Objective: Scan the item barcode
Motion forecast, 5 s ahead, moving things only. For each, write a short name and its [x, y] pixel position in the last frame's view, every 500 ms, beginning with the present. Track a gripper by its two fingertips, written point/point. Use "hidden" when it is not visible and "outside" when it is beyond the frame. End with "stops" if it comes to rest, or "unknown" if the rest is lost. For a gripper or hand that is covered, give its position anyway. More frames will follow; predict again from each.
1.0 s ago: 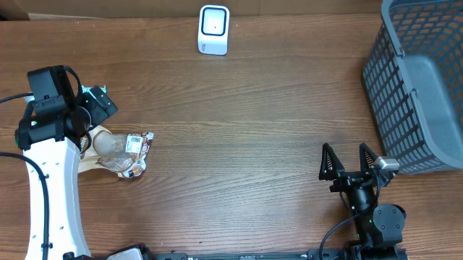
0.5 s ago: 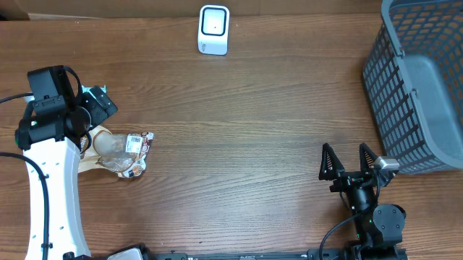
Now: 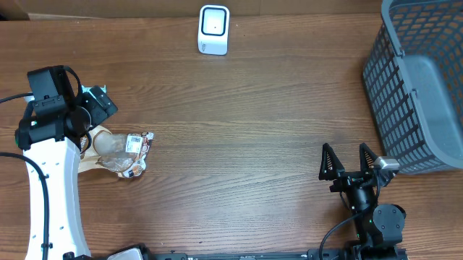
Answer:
robot's left gripper: [73, 129]/[105, 104] [73, 129]/[105, 104] [74, 129]/[105, 104] [93, 164]/[123, 140] [98, 177]/[128, 154] [105, 183]/[136, 161] [124, 176]/[153, 158] [128, 178]/[156, 162] [130, 174]/[158, 160] [130, 182]/[158, 167] [130, 163]/[163, 156]

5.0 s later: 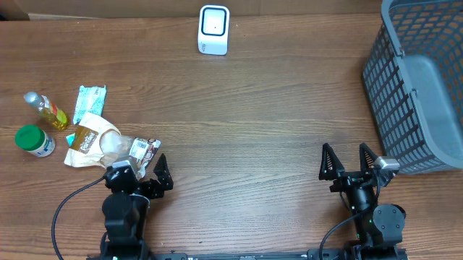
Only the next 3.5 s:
robot's left gripper: [130, 163]/[163, 156] [125, 154]/[162, 153] stops

